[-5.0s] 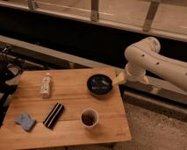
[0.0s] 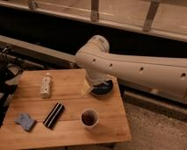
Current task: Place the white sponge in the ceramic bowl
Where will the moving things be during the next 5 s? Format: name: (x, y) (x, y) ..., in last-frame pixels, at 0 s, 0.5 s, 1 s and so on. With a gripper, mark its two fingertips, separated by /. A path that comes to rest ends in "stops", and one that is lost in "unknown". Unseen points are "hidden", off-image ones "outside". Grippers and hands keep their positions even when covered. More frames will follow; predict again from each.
white robot gripper with yellow fingers: (84, 96)/(109, 82) (82, 97)/(105, 82) (81, 98)/(102, 82) (79, 100)/(98, 83) (77, 101)/(94, 83) (76, 102)/(90, 83) (74, 104)/(86, 84) (70, 105)/(82, 84) (64, 105)/(75, 85) (57, 106)/(69, 86) (50, 106)/(63, 87)

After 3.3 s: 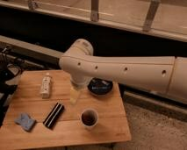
white robot gripper with yellow fingers: (73, 104)/(84, 84) (66, 105)/(78, 85) (60, 106)/(72, 86) (53, 106)/(66, 87) (48, 108)/(61, 88) (45, 110)/(57, 91) (42, 112)/(54, 93) (38, 114)/(50, 95) (35, 117)/(46, 98) (32, 119)/(42, 100) (28, 121)/(39, 102)

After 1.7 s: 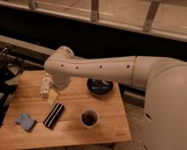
white robot gripper with yellow fingers: (50, 106)/(63, 87) (47, 109)/(59, 89) (44, 111)/(56, 92) (40, 113)/(52, 94) (37, 115)/(48, 96) (34, 118)/(45, 99) (30, 120)/(41, 101) (27, 122)/(37, 103) (24, 124)/(34, 106) (20, 127)/(30, 108) (17, 129)/(26, 110)

